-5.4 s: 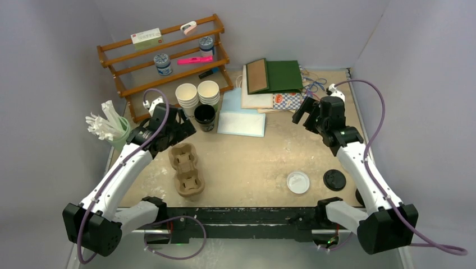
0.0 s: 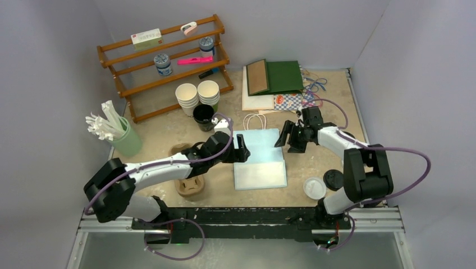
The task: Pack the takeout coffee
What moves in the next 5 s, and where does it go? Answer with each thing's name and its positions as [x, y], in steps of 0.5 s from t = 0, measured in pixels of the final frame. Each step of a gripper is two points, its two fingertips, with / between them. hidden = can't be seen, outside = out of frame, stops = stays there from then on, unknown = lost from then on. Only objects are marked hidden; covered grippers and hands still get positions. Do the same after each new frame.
right gripper: [275, 146]/[289, 152] [275, 146]/[288, 151] [274, 146]/[287, 151] [274, 146]/[286, 151] [273, 146]/[285, 150] [273, 145]/[283, 150] [272, 145]/[282, 150] [271, 145]/[281, 149] stops

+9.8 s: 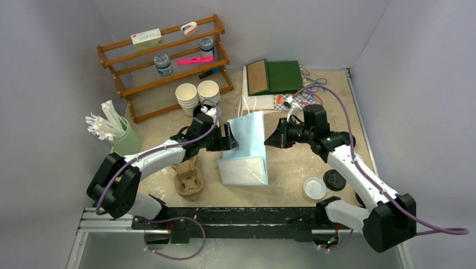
light blue paper bag: [244, 149] [251, 160] [259, 171] [266, 181] [267, 182] [268, 173] [275, 149] [276, 147] [276, 146] [273, 143] [264, 142]
left gripper: [238, 146]/[234, 142] [243, 153]/[238, 150] [248, 160]/[242, 157] [254, 167]/[246, 165] [250, 167]/[241, 166] [247, 163]/[238, 162] [253, 154]/[244, 153] [263, 154]/[250, 166] [264, 158]/[256, 166] [256, 157]/[252, 160] [247, 149]/[244, 150]
right gripper: [265, 143]/[266, 145] [269, 144]/[275, 148] [273, 146]/[285, 151] [278, 148]/[294, 153] [290, 147]/[301, 151] [294, 138]/[296, 139] [293, 112]/[295, 115] [289, 114]/[291, 116] [285, 115]/[287, 118] [291, 117]/[293, 119] [295, 116]/[302, 122]

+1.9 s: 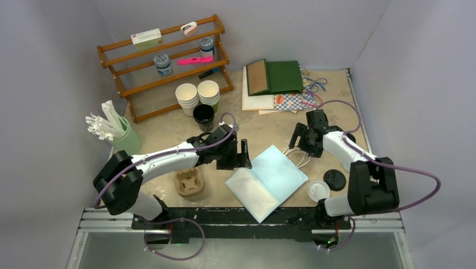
light blue paper bag: [267, 183] [266, 181] [275, 149] [276, 148] [276, 147] [275, 144] [267, 140] [257, 147] [258, 146] [256, 141] [255, 140]
left gripper: [251, 168]/[242, 166] [246, 164]/[237, 163] [250, 157]/[242, 155] [261, 153]/[249, 162] [264, 157]/[254, 167] [260, 159]/[256, 163] [246, 151]/[243, 153] [250, 143]/[247, 144] [248, 147]/[245, 148] [243, 147]/[240, 148] [240, 147]/[237, 147]
right gripper: [289, 147]/[302, 152] [294, 146]/[296, 147] [295, 112]/[297, 114] [290, 113]/[292, 116] [286, 115]/[288, 117] [286, 117]/[288, 119] [300, 117]/[304, 120] [283, 117]/[296, 126] [271, 124]/[287, 131] [244, 131]/[254, 135] [248, 128]/[258, 132]

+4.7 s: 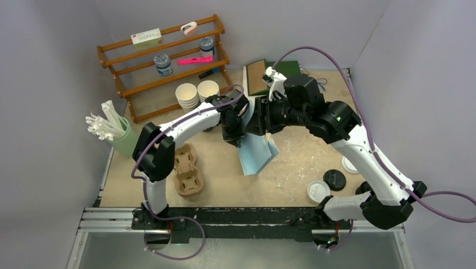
light blue paper bag: [255, 140] [254, 140] [253, 140] [253, 141] [256, 141] [259, 142] [260, 144] [258, 146] [253, 151] [243, 154] [245, 150]
left gripper: [242, 146]/[239, 147] [239, 147]/[236, 148] [237, 148]/[234, 148] [237, 147]/[234, 148] [241, 149]/[236, 150] [245, 151]/[238, 152] [246, 152]/[240, 154] [245, 155]/[242, 156] [241, 157]/[239, 158] [239, 157]/[236, 158] [237, 155]/[234, 156]
right gripper: [245, 130]/[257, 134] [249, 127]/[258, 131] [253, 125]/[259, 128] [256, 125]/[259, 127] [257, 125]/[260, 127] [259, 125]/[262, 126] [260, 125]/[263, 126] [262, 125]/[265, 126] [273, 118]/[277, 119] [259, 115]/[270, 116] [242, 117]/[258, 117]

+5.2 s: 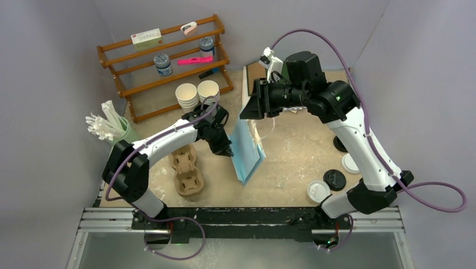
light blue paper bag: [246, 150] [249, 150] [251, 149] [253, 149] [253, 149] [253, 148] [258, 146] [265, 144] [268, 141] [277, 132] [274, 133]
left gripper: [234, 155]/[231, 156] [234, 155]/[231, 156] [234, 155]/[231, 156] [234, 155]/[231, 156] [234, 155]/[231, 156] [235, 155]/[232, 156] [238, 158]/[234, 159] [242, 161]/[236, 163] [239, 164]/[232, 166] [239, 157]/[233, 159] [244, 142]/[237, 144]
right gripper: [239, 117]/[257, 117] [239, 121]/[255, 120] [249, 131]/[262, 129] [250, 131]/[263, 129] [252, 133]/[264, 131] [257, 134]/[262, 133] [263, 130]/[266, 130] [269, 123]/[272, 124] [271, 121]/[274, 122] [276, 113]/[279, 114] [260, 101]/[273, 102]

